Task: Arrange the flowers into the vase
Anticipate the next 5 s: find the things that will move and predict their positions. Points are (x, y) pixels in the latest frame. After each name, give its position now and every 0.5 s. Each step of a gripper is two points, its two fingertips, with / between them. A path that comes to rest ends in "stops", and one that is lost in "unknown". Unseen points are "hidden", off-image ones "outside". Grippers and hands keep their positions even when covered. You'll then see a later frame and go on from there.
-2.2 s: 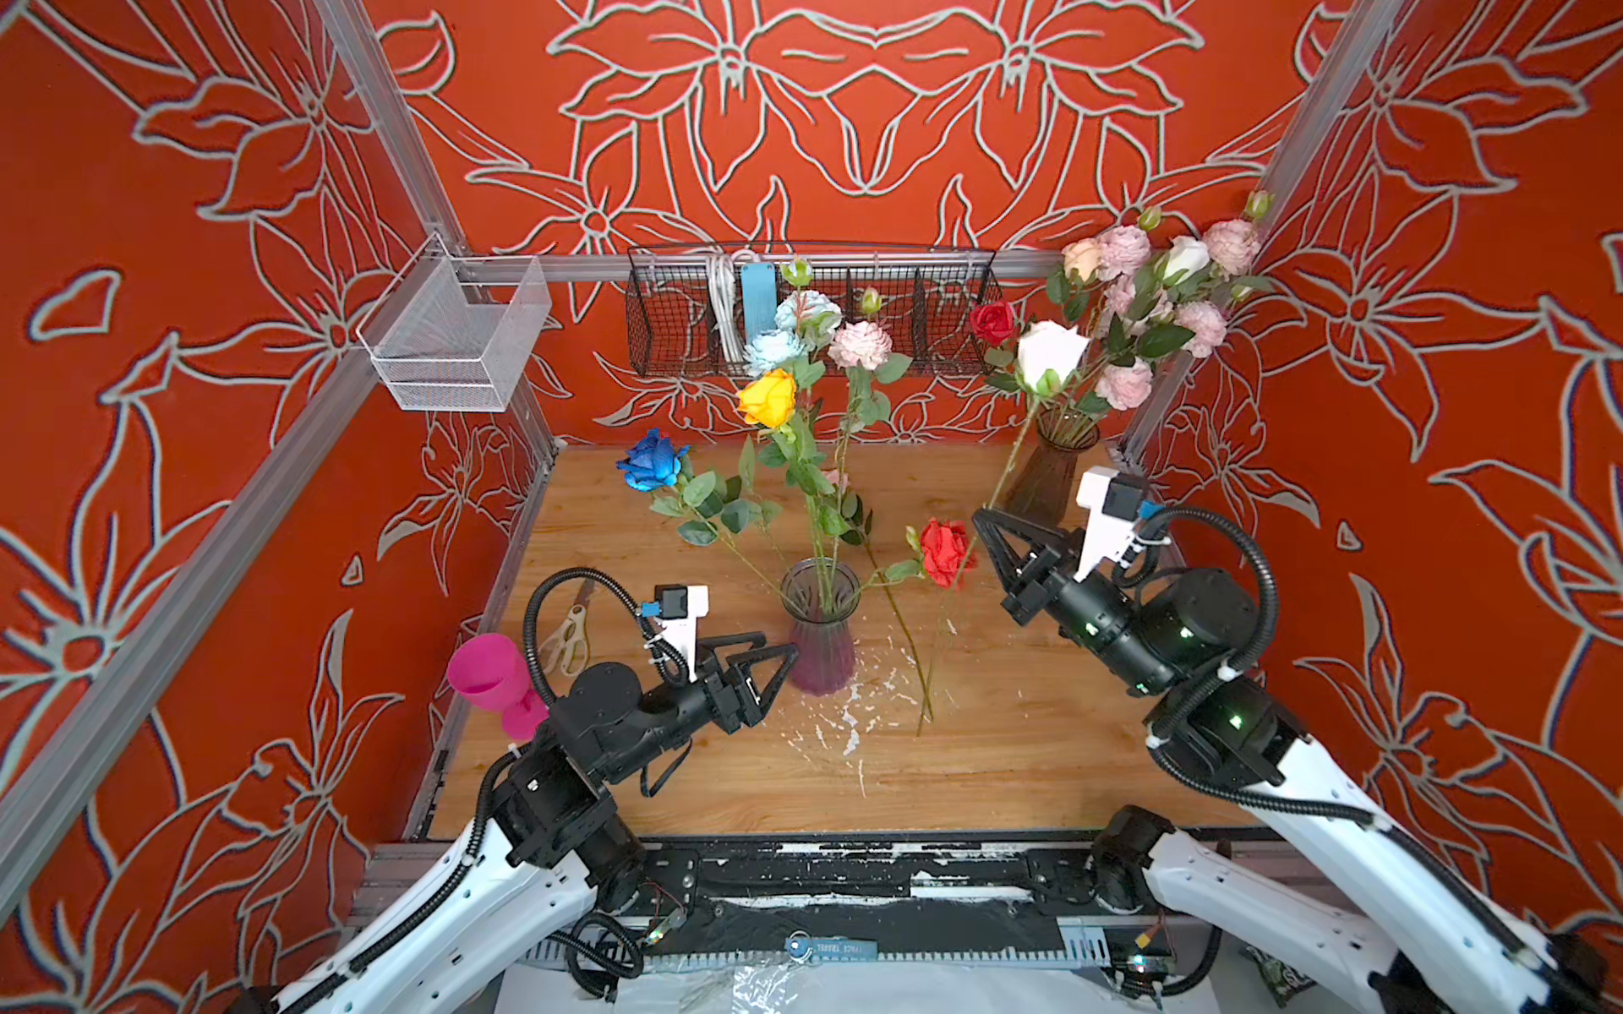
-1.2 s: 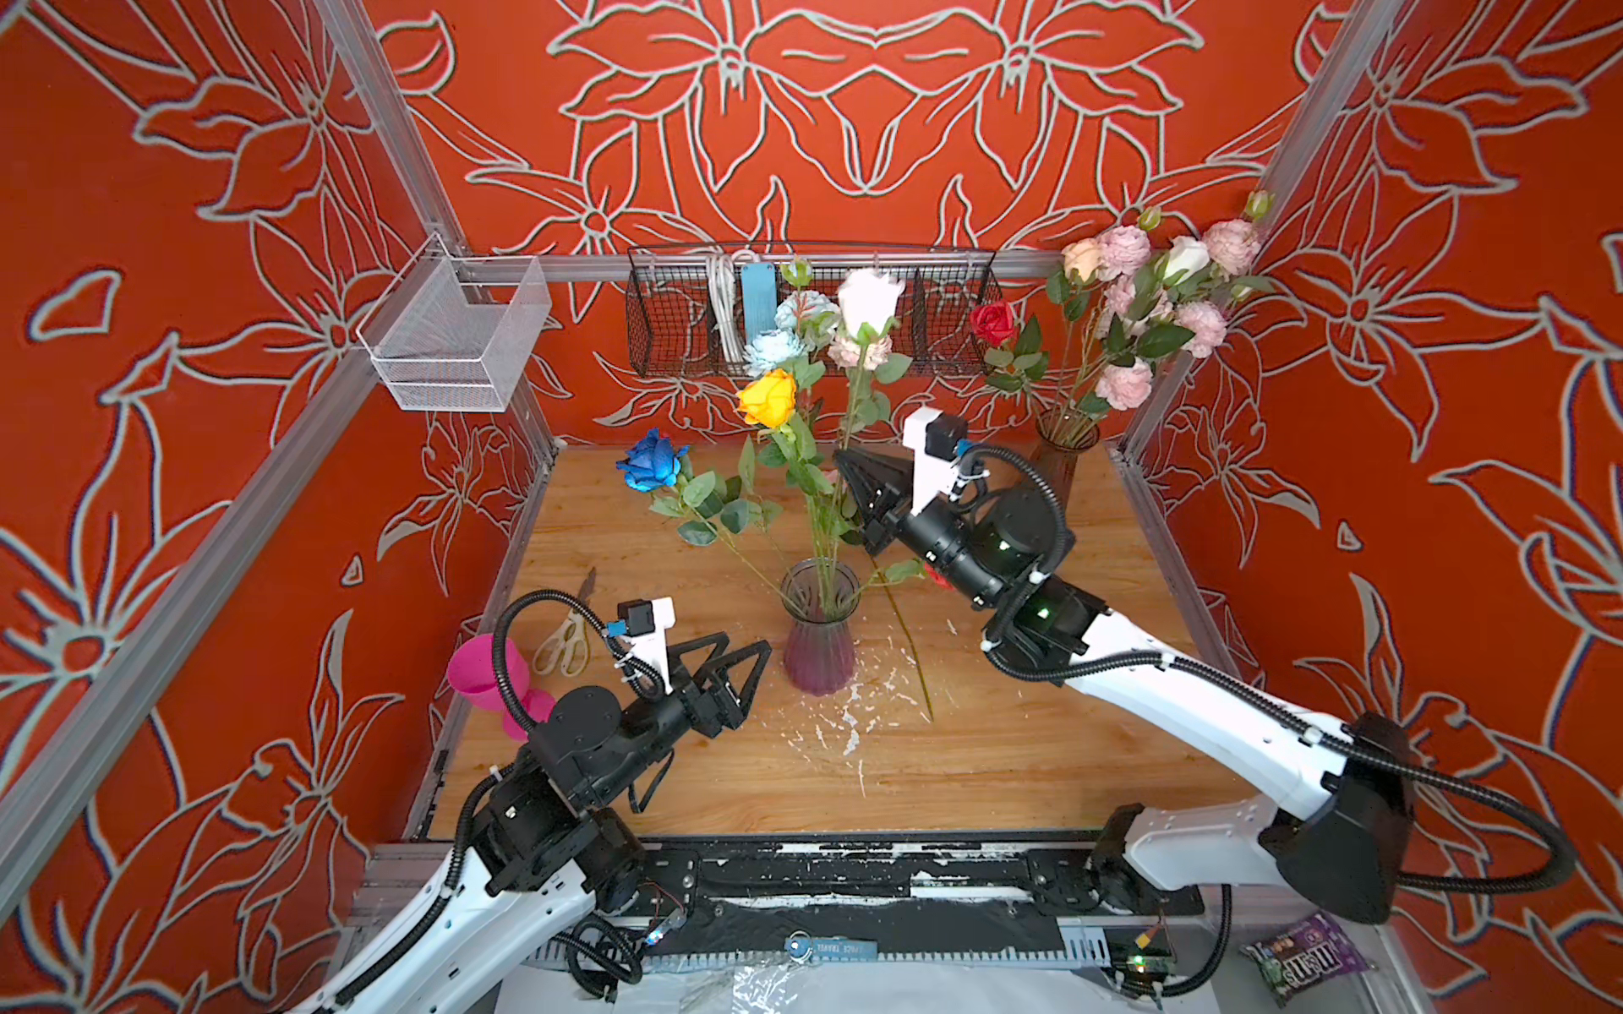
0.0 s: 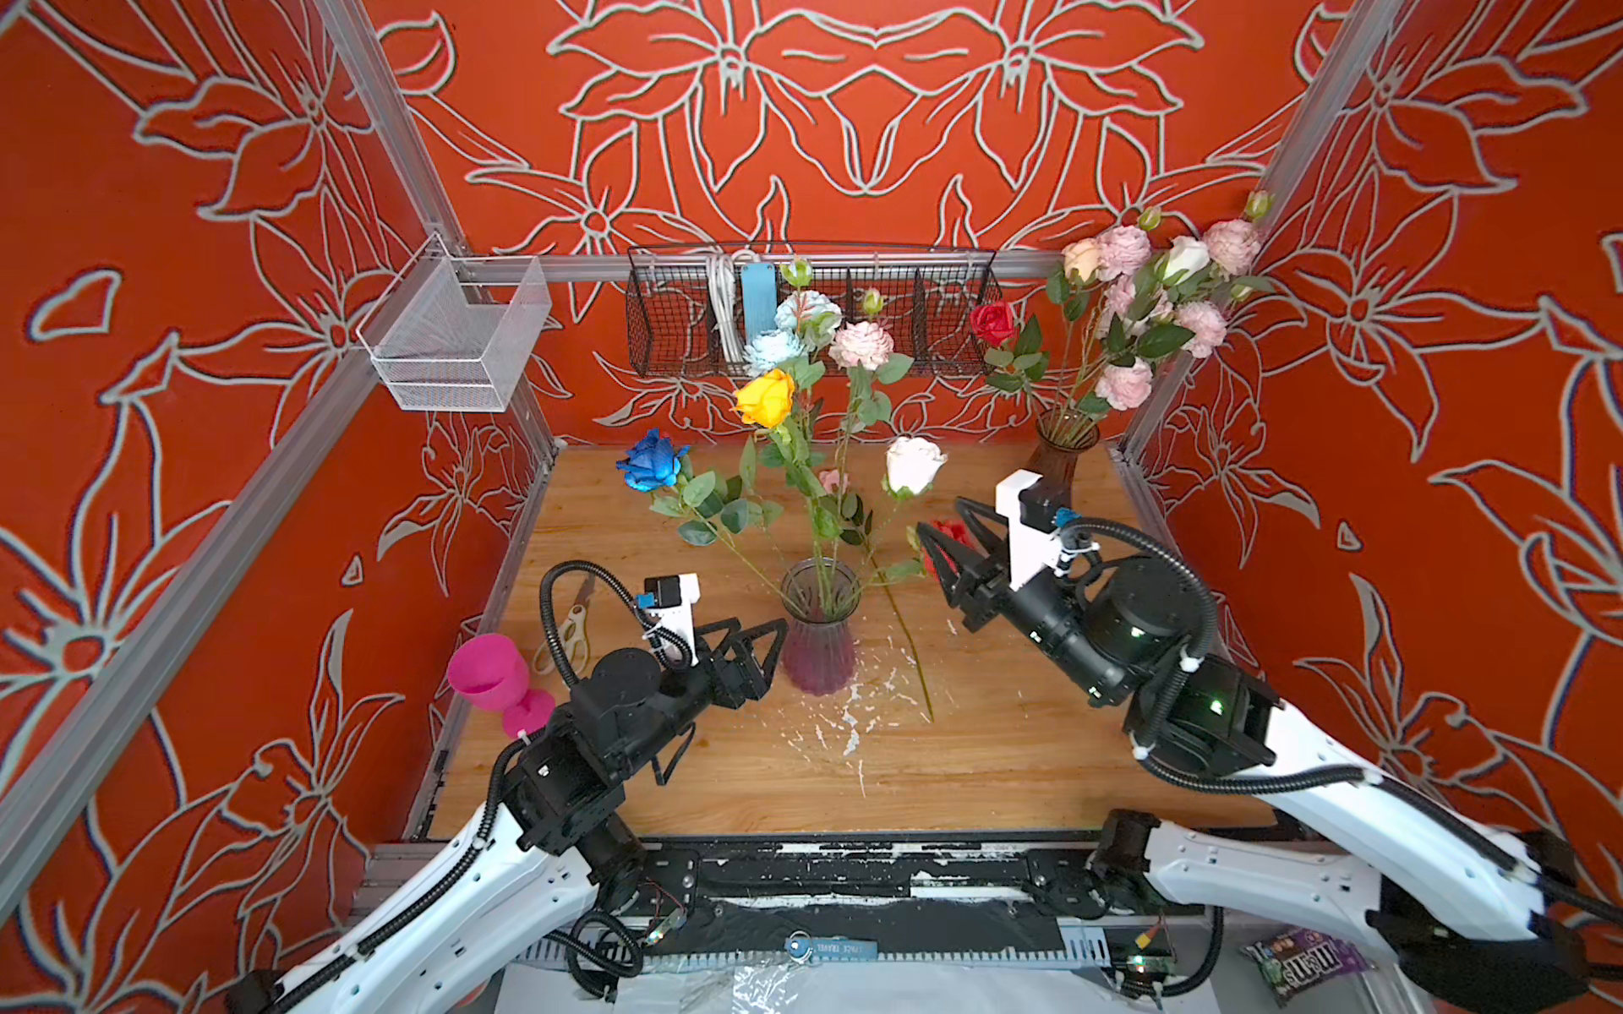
white rose: (872, 527) (846, 501) (832, 499) stops
pink rose with leaves: (875, 563) (875, 563) (875, 563) (875, 563) (878, 562) (893, 561) (909, 559) (947, 562) (1038, 506) (1124, 380) (1014, 378)
left gripper: (738, 621)/(786, 621) (732, 619)/(783, 617) (723, 624)/(765, 623) (747, 634)/(754, 639) stops
right gripper: (918, 527)/(959, 499) (1013, 536)/(1057, 524) (1020, 555)/(1057, 549) (936, 596)/(958, 576) (888, 560)/(905, 543) (901, 572)/(915, 558) (915, 584)/(925, 574) (945, 602)/(952, 594) (1016, 566)/(1024, 558) (1055, 484)/(1065, 477) (966, 473)/(977, 465)

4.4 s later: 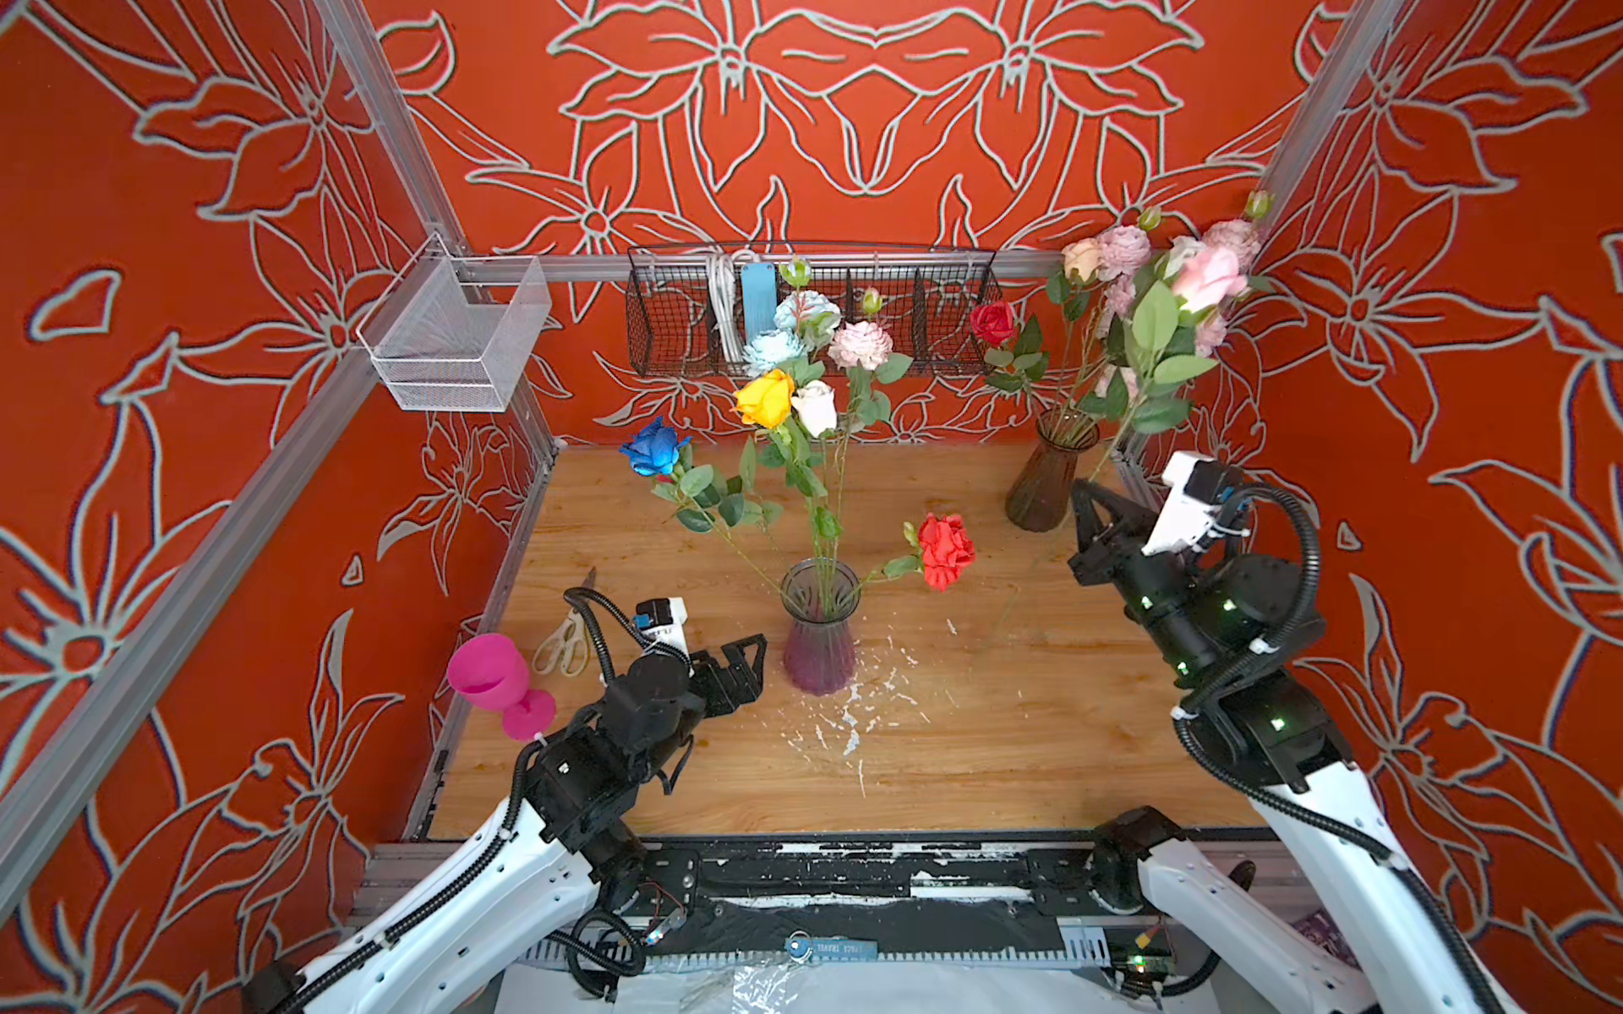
white rose: (824, 494) (824, 494) (824, 494) (824, 494) (824, 494) (819, 494) (819, 494) (829, 485) (840, 476) (855, 461) (865, 454)
pink rose with leaves: (1146, 380) (1036, 378) (925, 377) (826, 400) (774, 525) (758, 537) (758, 537) (785, 530) (813, 521) (859, 508) (889, 501)
purple glass vase: (819, 626) (819, 626) (819, 626) (819, 626) (819, 626) (819, 626) (819, 626) (838, 613) (858, 599) (883, 575) (896, 560)
left gripper: (758, 634)/(766, 641) (757, 634)/(765, 640) (756, 634)/(764, 640) (756, 634)/(763, 639) (758, 634)/(763, 641) (753, 634)/(761, 641) (756, 654)/(766, 667) (785, 646)/(795, 659) (815, 638)/(826, 651) (848, 619)/(858, 632) (872, 602)/(882, 615)
right gripper: (1073, 487)/(1083, 479) (984, 475)/(994, 467) (895, 463)/(905, 456) (822, 471)/(835, 460) (814, 558)/(839, 527) (910, 558)/(938, 542) (1017, 651)/(1042, 649) (1019, 658)/(1045, 656) (1019, 663)/(1045, 661) stops

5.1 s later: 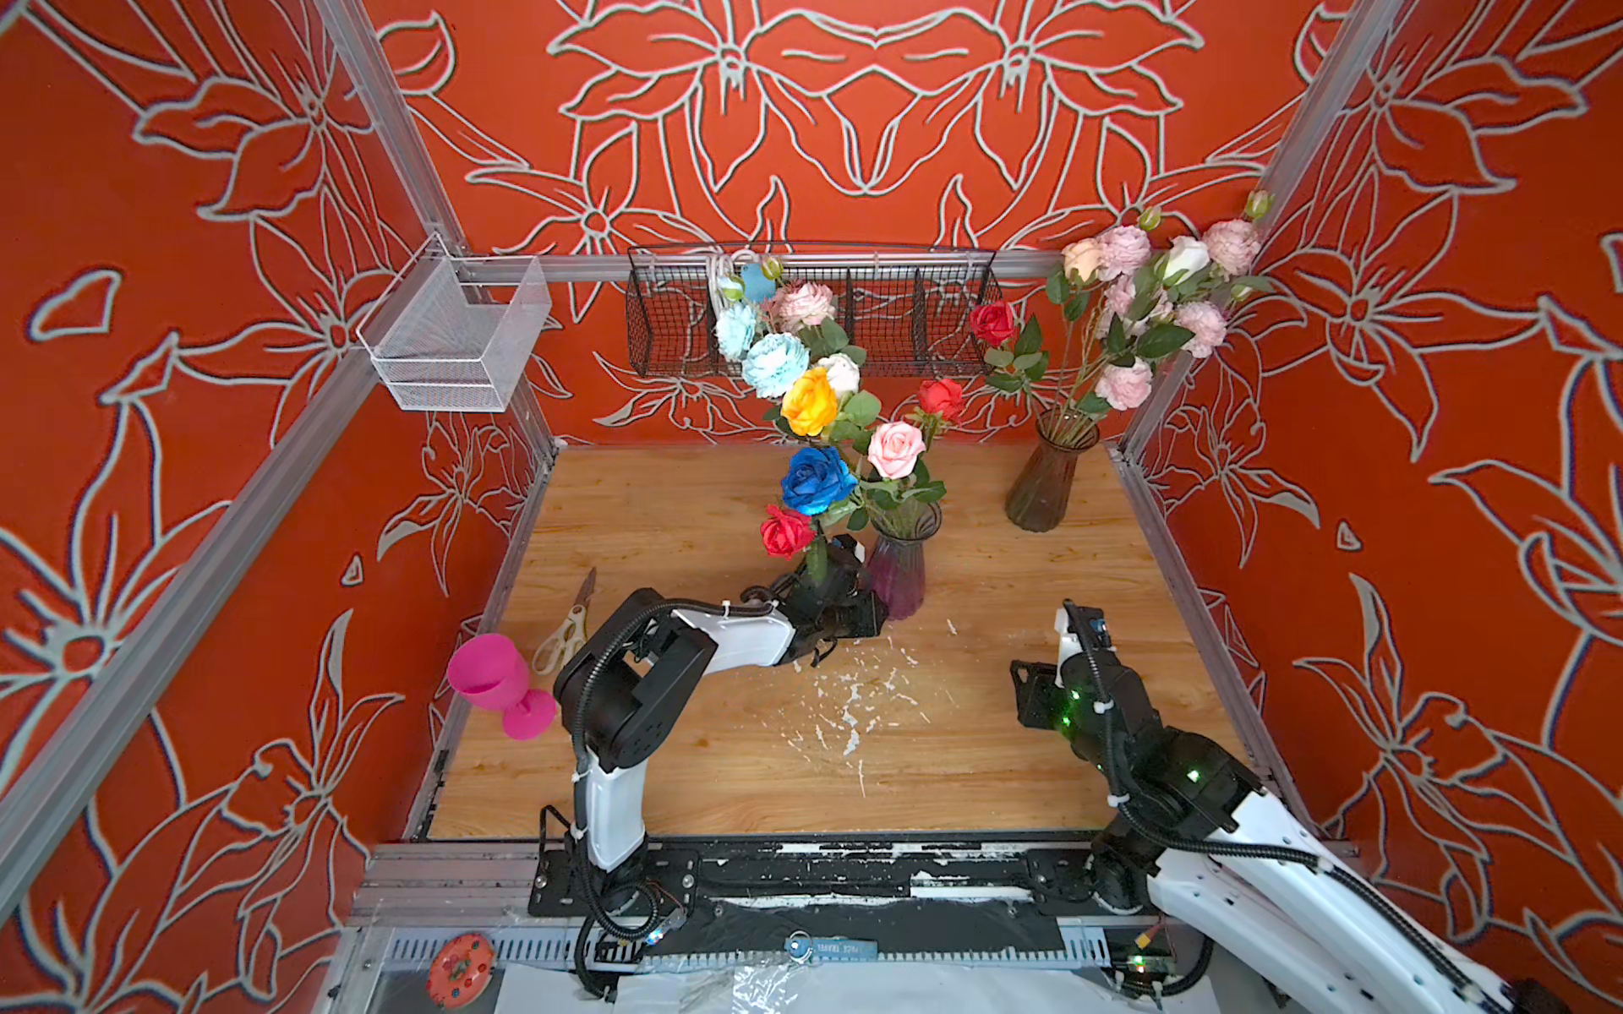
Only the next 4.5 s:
left gripper: (877, 598)/(888, 611) (838, 608)/(846, 618) (777, 617)/(786, 623) (719, 624)/(729, 626) (700, 627)/(708, 634) (692, 610)/(699, 616) (683, 593)/(691, 598) stops
right gripper: (1009, 664)/(1030, 664) (1012, 652)/(1027, 650) (1017, 638)/(1028, 632) (1031, 625)/(1038, 618) (1027, 612)/(1032, 606) (1027, 604)/(1033, 598) stops

